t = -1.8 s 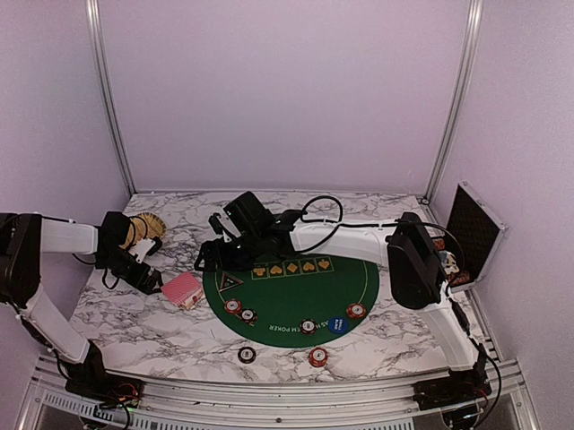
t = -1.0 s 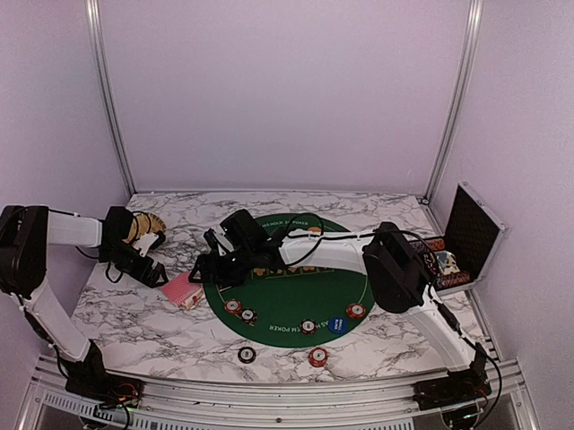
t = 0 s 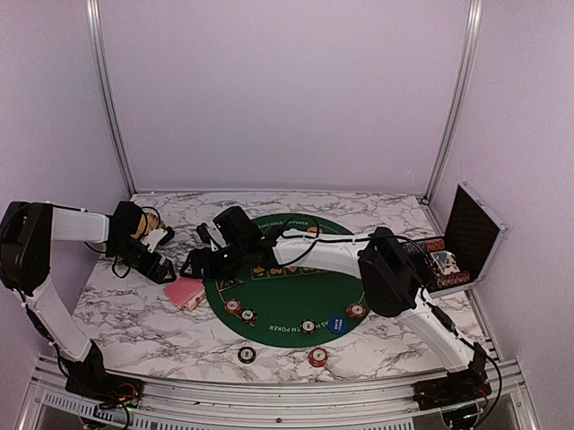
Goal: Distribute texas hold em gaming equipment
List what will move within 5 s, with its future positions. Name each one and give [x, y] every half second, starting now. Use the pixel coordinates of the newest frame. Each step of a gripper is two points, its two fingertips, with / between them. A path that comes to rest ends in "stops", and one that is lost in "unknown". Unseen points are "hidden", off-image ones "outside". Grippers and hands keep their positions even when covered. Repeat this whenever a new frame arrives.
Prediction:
robot's left gripper: [154, 267]/[175, 279] [144, 258]/[166, 269] [135, 250]/[158, 261] [131, 253]/[153, 266] [131, 256]/[151, 273] [128, 259]/[148, 275] [126, 259]/[146, 275] stops
robot's right gripper: [182, 275]/[205, 277] [182, 281]/[205, 282] [178, 289]/[201, 290] [175, 295]/[198, 295] [175, 302]/[199, 299] [179, 300]/[204, 296] [177, 294]/[199, 289] [197, 265]/[199, 265] [203, 274]/[203, 274] [200, 283]/[200, 283] [197, 287]/[197, 287]

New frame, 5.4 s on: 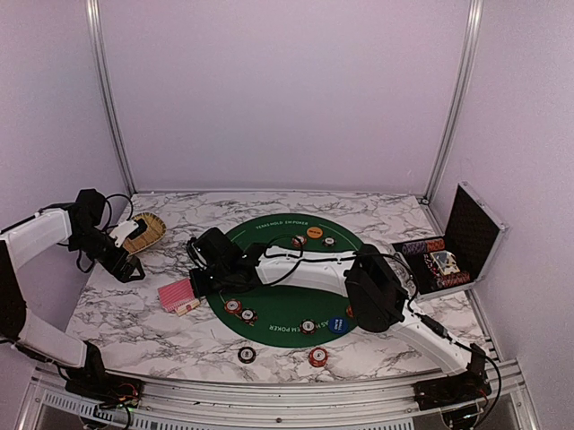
robot's left gripper: [124, 260]/[143, 277] [125, 260]/[144, 277] [132, 268]/[149, 285] [136, 271]/[151, 290] [149, 281]/[161, 305] [156, 286]/[163, 312] [159, 287]/[165, 312] stops
robot's right gripper: [194, 287]/[194, 287] [194, 288]/[194, 288] [198, 289]/[198, 289] [195, 294]/[195, 294] [200, 292]/[200, 292] [200, 273]/[215, 270] [200, 269]/[228, 266] [215, 260]/[244, 262] [218, 256]/[248, 259] [223, 256]/[252, 261] [225, 254]/[254, 260]

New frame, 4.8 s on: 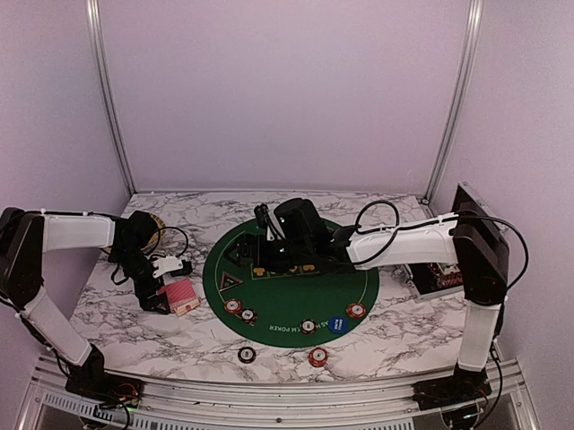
red-backed card deck: [177, 294] [177, 294] [178, 293] [179, 292] [180, 289] [179, 289] [182, 283] [187, 273] [195, 269] [198, 272] [199, 273]
red-backed playing card: [177, 292] [177, 292] [178, 292] [179, 290] [180, 288] [179, 288] [182, 283] [187, 272] [195, 268] [198, 271] [199, 272]
robot's left gripper: [162, 287]/[168, 312] [163, 289]/[170, 316] [164, 289]/[170, 316] [164, 290]/[170, 313] [165, 292]/[170, 310] [164, 291]/[169, 309] [163, 288]/[168, 307] [170, 278]/[176, 297] [182, 270]/[187, 291] [186, 273]/[190, 294] [186, 273]/[190, 295]
robot's right gripper: [225, 254]/[254, 260] [226, 255]/[255, 261] [231, 258]/[258, 264] [231, 256]/[257, 262] [233, 258]/[257, 264] [232, 258]/[255, 265] [235, 260]/[256, 268] [228, 257]/[243, 269] [221, 264]/[233, 280] [211, 264]/[219, 278] [203, 272]/[207, 279]

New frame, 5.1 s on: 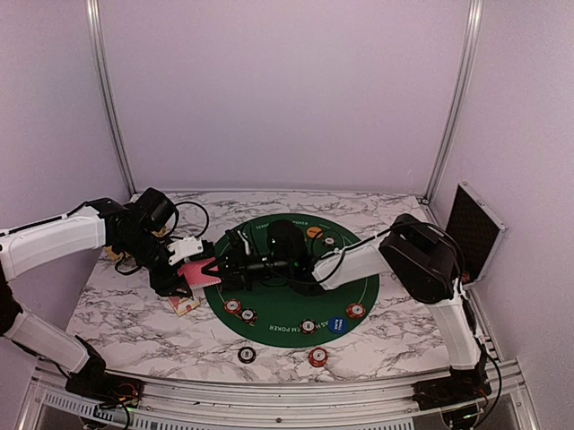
robot's left gripper: [186, 274]/[190, 295] [177, 247]/[183, 285] [186, 248]/[188, 287] [188, 255]/[192, 293] [191, 262]/[194, 293] [191, 265]/[193, 290] [191, 265]/[193, 290] stops
robot's right gripper: [203, 272]/[206, 277] [205, 275]/[206, 278] [201, 277]/[203, 280] [195, 272]/[196, 276] [194, 271]/[196, 275] [193, 269]/[195, 273] [186, 264]/[191, 274] [186, 276]/[187, 279] stops

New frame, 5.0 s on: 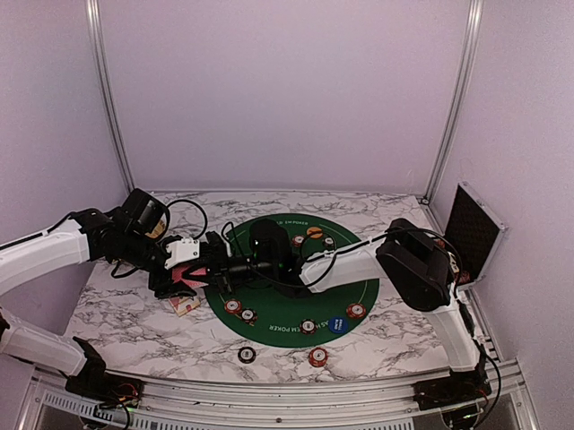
red-backed playing card: [190, 275] [190, 275] [190, 275] [190, 275] [191, 275] [193, 274] [193, 274] [194, 274] [194, 274] [198, 273] [216, 265]
robot's right gripper: [184, 277]/[185, 281] [183, 277]/[185, 280] [183, 276]/[190, 287] [183, 275]/[192, 289] [188, 274]/[197, 286] [197, 272]/[204, 279] [205, 269]/[210, 275] [210, 270]/[214, 274] [208, 269]/[211, 273] [209, 270]/[210, 271] [235, 264]/[235, 264]

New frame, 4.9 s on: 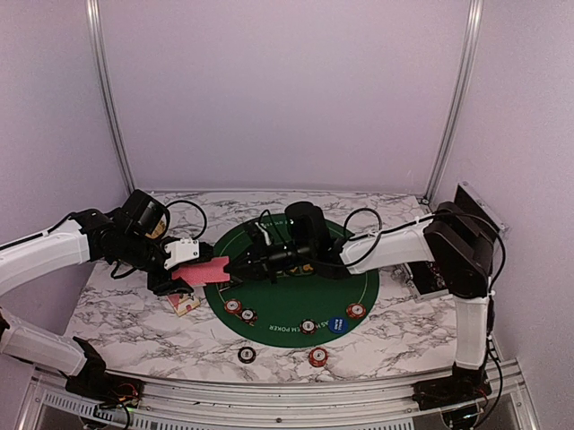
red-backed playing card: [211, 271] [233, 248] [233, 252] [228, 257] stops
red-backed playing card: [191, 274] [195, 273] [196, 273] [196, 272] [196, 272] [196, 272] [196, 272] [196, 272] [196, 272] [221, 261] [277, 239]
robot's right gripper: [226, 269]/[226, 269] [254, 248]/[254, 248] [242, 251]/[242, 251] [239, 255]/[240, 255] [237, 252]/[251, 260] [238, 237]/[258, 253] [213, 268]/[223, 282] [206, 271]/[212, 279] [207, 275]/[207, 276] [232, 266]/[232, 266] [284, 236]/[284, 236]

